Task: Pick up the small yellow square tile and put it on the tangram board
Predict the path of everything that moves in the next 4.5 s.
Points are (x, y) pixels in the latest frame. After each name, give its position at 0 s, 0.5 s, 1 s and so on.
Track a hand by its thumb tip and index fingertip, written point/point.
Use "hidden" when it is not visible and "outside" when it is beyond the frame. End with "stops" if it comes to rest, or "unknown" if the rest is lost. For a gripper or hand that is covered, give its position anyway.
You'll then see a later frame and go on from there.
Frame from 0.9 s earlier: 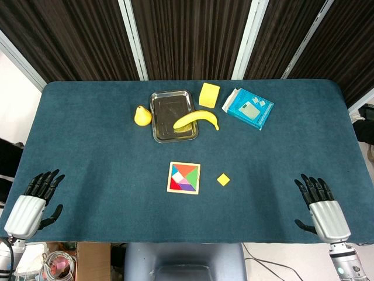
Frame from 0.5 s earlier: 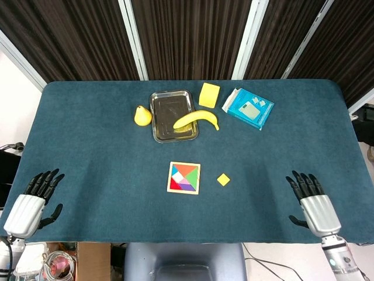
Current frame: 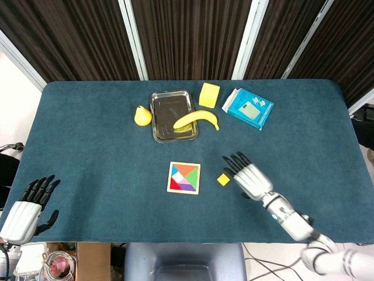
small yellow square tile: (223, 180) (223, 180) (223, 179) (222, 179) hidden hidden hidden hidden (178, 177) (178, 177)
left robot hand: (57, 211)/(60, 180) (57, 211)/(61, 181) (57, 211)/(60, 181) (56, 211)/(59, 180) (54, 210)/(57, 179) (52, 210)/(54, 179) stops
right robot hand: (239, 191)/(224, 169) (226, 183)/(214, 172) (224, 182)/(214, 172) (214, 180)/(205, 171) (189, 178)/(180, 170) (177, 179)/(168, 171) (177, 178)/(168, 170) (179, 178)/(168, 169) (189, 179)/(178, 168) (188, 182)/(177, 173)

